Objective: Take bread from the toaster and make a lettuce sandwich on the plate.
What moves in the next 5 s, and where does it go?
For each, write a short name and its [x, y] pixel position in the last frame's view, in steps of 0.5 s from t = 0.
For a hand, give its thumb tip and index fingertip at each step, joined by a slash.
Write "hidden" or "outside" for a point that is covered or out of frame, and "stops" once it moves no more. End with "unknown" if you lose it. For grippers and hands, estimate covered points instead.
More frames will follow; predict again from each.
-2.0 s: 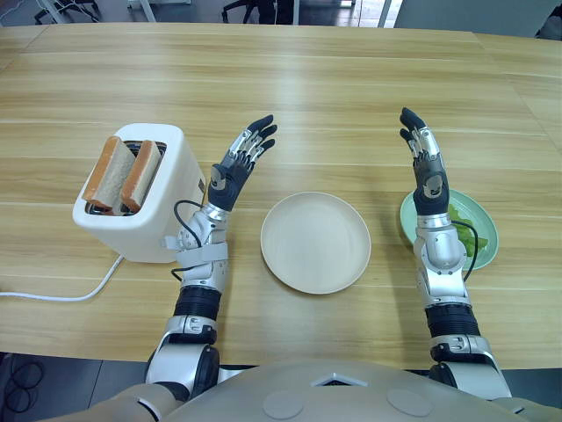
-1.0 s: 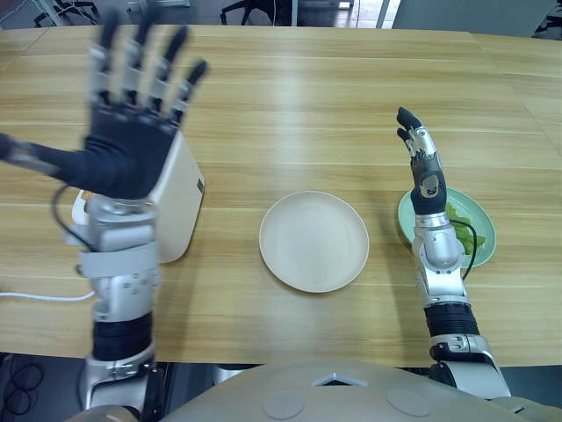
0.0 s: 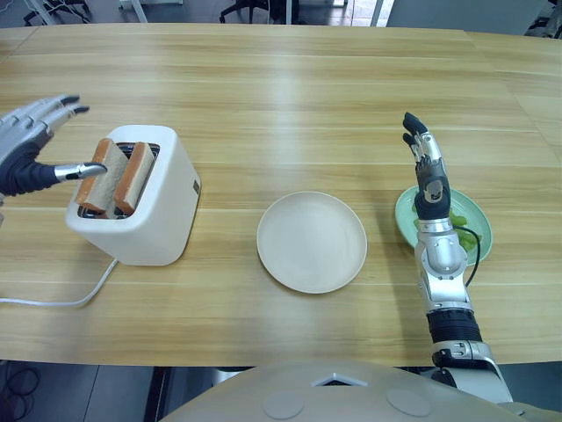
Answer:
white bread slice: [105, 181] [105, 181] [106, 179] [106, 179] [105, 175] [109, 169] [91, 146] [74, 124] [125, 126] [223, 143] [292, 215]
left robot hand: [106, 169]/[79, 98] [119, 195]/[97, 142] [101, 182]/[83, 128] [110, 203]/[86, 157] [107, 196]/[93, 151] [103, 183]/[94, 140] [76, 143]/[57, 111] [49, 104]/[19, 82] [104, 98]/[77, 76] [213, 115]/[198, 84] [300, 194]/[293, 178]
right robot hand: [435, 187]/[407, 113] [439, 186]/[408, 109] [436, 187]/[406, 112] [436, 187]/[405, 112] [436, 187]/[403, 112] [435, 188]/[403, 113] [443, 184]/[420, 110] [452, 179]/[437, 107] [445, 194]/[448, 136] [429, 222]/[454, 186] [421, 227]/[436, 201]

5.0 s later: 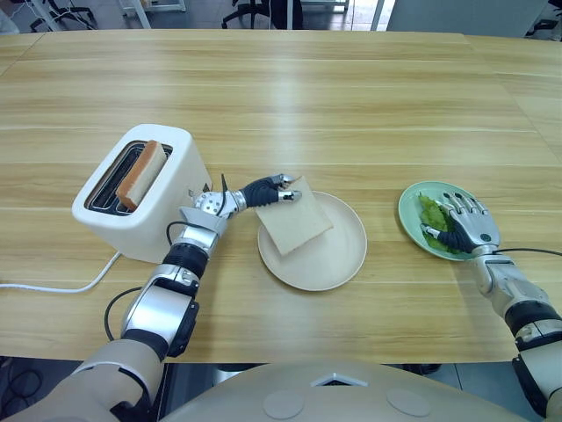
white bread slice: [292, 215] [295, 230] [311, 230] stops
white bread slice: [144, 178] [147, 177] [147, 177] [144, 177] [144, 177] [144, 177] [145, 175] [144, 174] [138, 160] [117, 126] [171, 119]
green lettuce leaf: [446, 224] [450, 222] [443, 207] [409, 193] [359, 210] [309, 227] [304, 230] stops
left robot hand: [300, 194]/[293, 178] [306, 213]/[305, 193] [317, 203]/[331, 172] [290, 177]/[311, 122] [210, 181]/[211, 122] [131, 186]/[111, 122] [159, 197]/[145, 149] [141, 186]/[138, 159] [132, 162]/[123, 135] [100, 120]/[87, 91] [150, 114]/[140, 83]
right robot hand: [421, 227]/[436, 201] [439, 225]/[442, 188] [437, 209]/[442, 165] [402, 193]/[405, 149] [353, 212]/[346, 171] [305, 230]/[288, 193] [291, 257]/[282, 227] [280, 281]/[271, 224] [284, 273]/[278, 212] [300, 258]/[299, 197] [345, 230]/[358, 168]

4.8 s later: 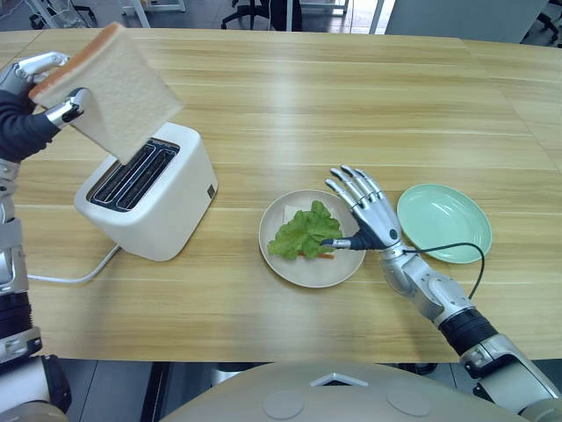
white bread slice: [109, 93] [263, 157] [287, 190] [311, 222] [308, 223] [307, 222] [310, 222] [312, 223] stops
left robot hand: [86, 91]/[69, 59] [247, 149]/[247, 119] [277, 177]/[279, 154] [306, 205]/[312, 190] [306, 207]/[306, 192] [307, 184]/[307, 170] [306, 132]/[311, 112] [298, 141]/[304, 113] [289, 224]/[295, 209] [279, 306]/[285, 304] [280, 321]/[286, 322]
right robot hand: [321, 243]/[326, 181] [379, 212]/[407, 149] [343, 252]/[353, 188] [306, 293]/[300, 227] [304, 286]/[296, 228] [303, 280]/[296, 229] [306, 275]/[300, 231] [313, 279]/[309, 248] [328, 297]/[323, 281] [343, 315]/[337, 313] [347, 318]/[341, 319]

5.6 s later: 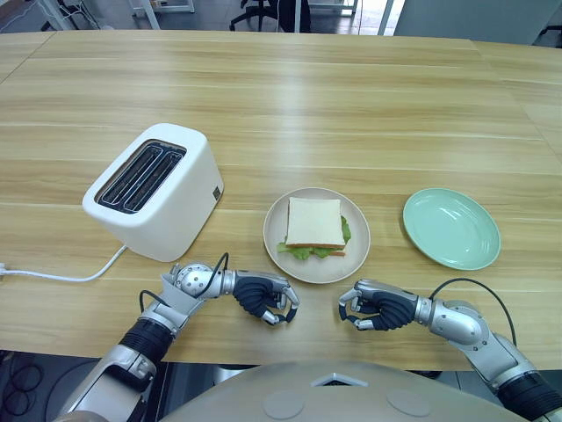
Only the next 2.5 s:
white bread slice: [316, 230] [314, 213] [312, 197] [311, 189] stops
white bread slice: [315, 222] [313, 206] [311, 190] [310, 183] stops
green lettuce leaf: [314, 234] [313, 217] [311, 199] [310, 192] stops
round beige plate: [317, 235] [314, 218] [312, 201] [311, 194] stops
left robot hand: [284, 318]/[289, 319] [285, 283]/[291, 277] [286, 249]/[294, 236] [267, 226]/[286, 200] [234, 212]/[272, 170] [201, 198]/[257, 139]
right robot hand: [348, 317]/[342, 318] [340, 288]/[335, 287] [332, 258]/[328, 255] [356, 238]/[342, 219] [401, 225]/[370, 180] [446, 211]/[398, 142]

